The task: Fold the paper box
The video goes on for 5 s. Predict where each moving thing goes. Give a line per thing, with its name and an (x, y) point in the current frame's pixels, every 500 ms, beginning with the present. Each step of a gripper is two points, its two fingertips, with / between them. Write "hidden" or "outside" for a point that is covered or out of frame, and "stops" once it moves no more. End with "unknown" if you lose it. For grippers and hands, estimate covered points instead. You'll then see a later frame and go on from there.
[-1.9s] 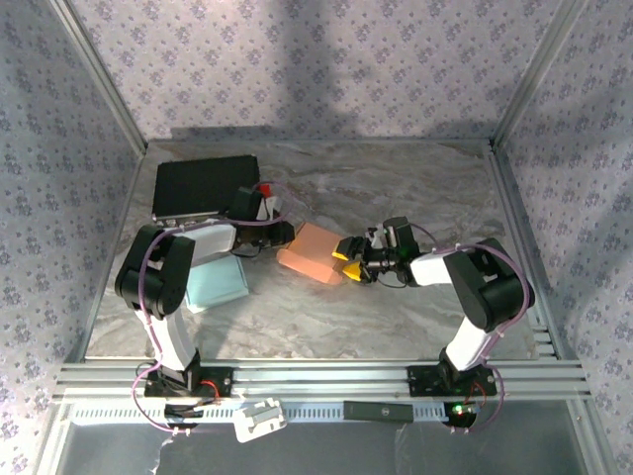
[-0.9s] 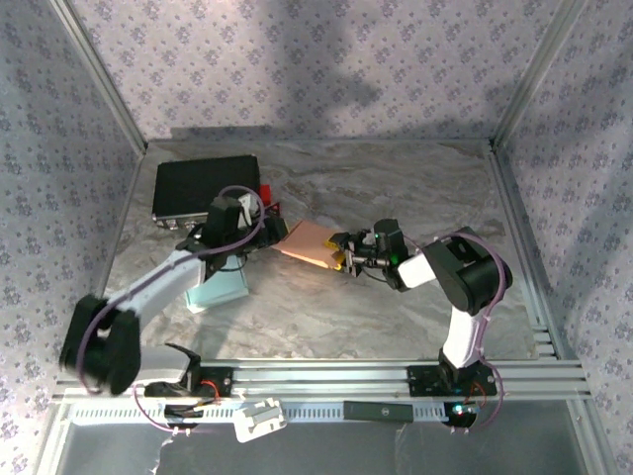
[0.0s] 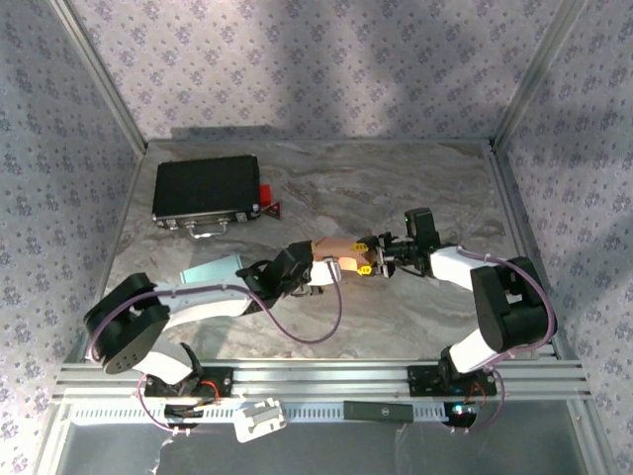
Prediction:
orange paper box: (341, 254) (345, 255) (349, 255) (348, 257) (322, 273) (317, 278) stops
robot's left gripper: (313, 249)/(320, 277) (329, 245)/(334, 266) (331, 250)/(333, 263) (328, 253)/(329, 266) (302, 273)/(304, 288) (301, 273)/(304, 293) (305, 268)/(309, 290) (299, 273)/(306, 295) stops
robot's right gripper: (351, 251)/(354, 265) (355, 250)/(357, 264) (358, 246)/(361, 269) (380, 223)/(387, 247) (367, 240)/(382, 249) (364, 255)/(381, 262) (353, 268)/(369, 269) (341, 270)/(358, 265) (341, 271)/(356, 265) (343, 259)/(360, 253) (348, 264)/(359, 260)

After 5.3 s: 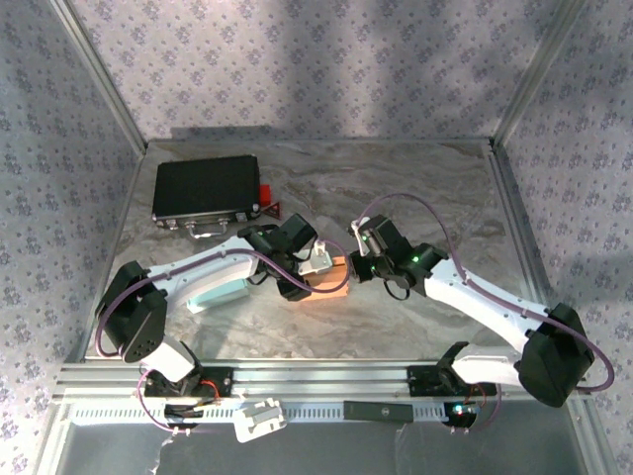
robot's left gripper: (297, 272)/(304, 291) (297, 273)/(304, 290) (298, 273)/(305, 289) (299, 273)/(305, 288) (299, 272)/(305, 287) (296, 268)/(305, 287) (279, 254)/(294, 267) (279, 272)/(290, 277) (277, 269)/(288, 275) (283, 271)/(288, 274) (289, 273)/(292, 273)

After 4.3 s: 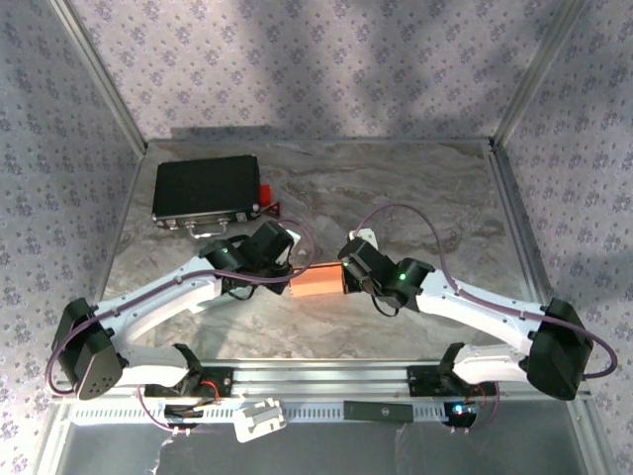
orange paper box: (318, 280) (318, 280) (318, 281) (319, 280) (321, 279) (324, 279) (327, 278) (330, 278) (331, 281) stops
robot's left gripper: (280, 271)/(286, 274) (288, 273)/(292, 274) (289, 274)/(292, 274) (292, 273)/(292, 273) (294, 273)/(294, 273) (294, 272)/(294, 272) (296, 271)/(296, 271) (298, 271)/(299, 271) (301, 273)/(301, 273) stops
robot's right gripper: (352, 269)/(352, 269) (351, 269)/(351, 269) (352, 269)/(352, 269) (353, 269)/(353, 269) (353, 266)/(354, 266) (351, 266)/(354, 266) (350, 266)/(357, 266) (348, 264)/(363, 266) (358, 269)/(364, 271) (363, 276)/(365, 276) (359, 278)/(368, 279)

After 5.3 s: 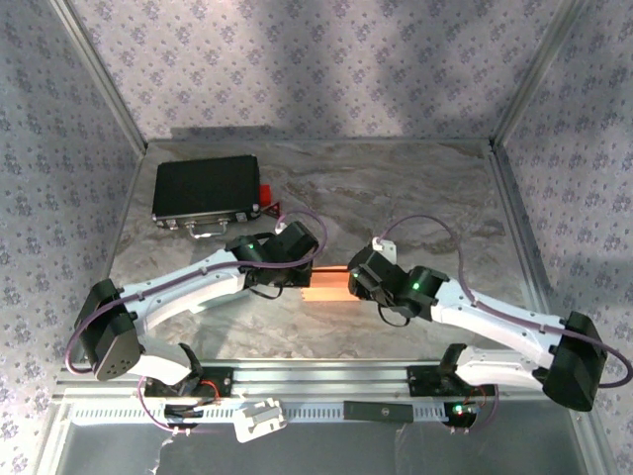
robot's left gripper: (302, 275)/(302, 275) (302, 275)/(302, 275) (303, 276)/(303, 276) (304, 277)/(304, 277) (304, 277)/(304, 277) (300, 278)/(309, 279) (287, 267)/(303, 263) (296, 274)/(309, 270) (297, 280)/(306, 276) stops
robot's right gripper: (356, 279)/(369, 281) (360, 271)/(374, 277) (367, 265)/(387, 280) (372, 272)/(377, 300) (364, 267)/(366, 296) (362, 273)/(364, 294) (362, 273)/(364, 293) (362, 273)/(364, 293) (363, 273)/(366, 294) (364, 277)/(368, 296) (359, 287)/(361, 295)

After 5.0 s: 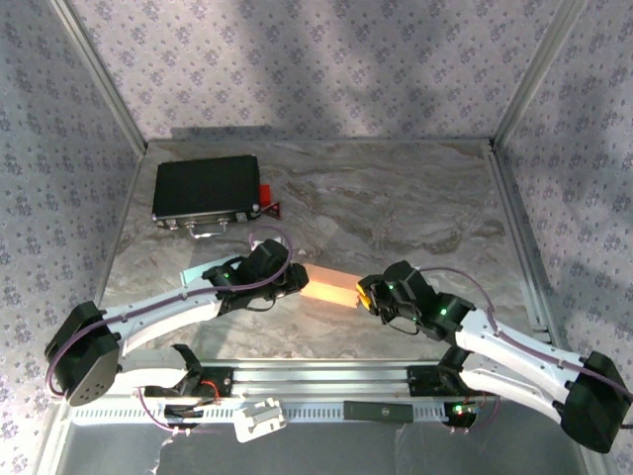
orange paper box: (329, 285) (325, 288) (320, 294) (315, 301) stops
robot's left gripper: (296, 280)/(304, 277) (289, 286)/(298, 283) (272, 313)/(279, 311) (258, 289)/(285, 276) (174, 249)/(204, 228) (158, 264)/(195, 253) (175, 236)/(210, 232) (171, 229)/(205, 223) stops
robot's right gripper: (359, 287)/(361, 295) (351, 297)/(355, 304) (337, 325)/(342, 328) (346, 280)/(377, 295) (422, 237)/(462, 253) (434, 244)/(472, 253) (436, 241)/(472, 250) (428, 225)/(462, 233) (434, 230)/(468, 236) (429, 230)/(462, 234) (428, 223)/(462, 228)

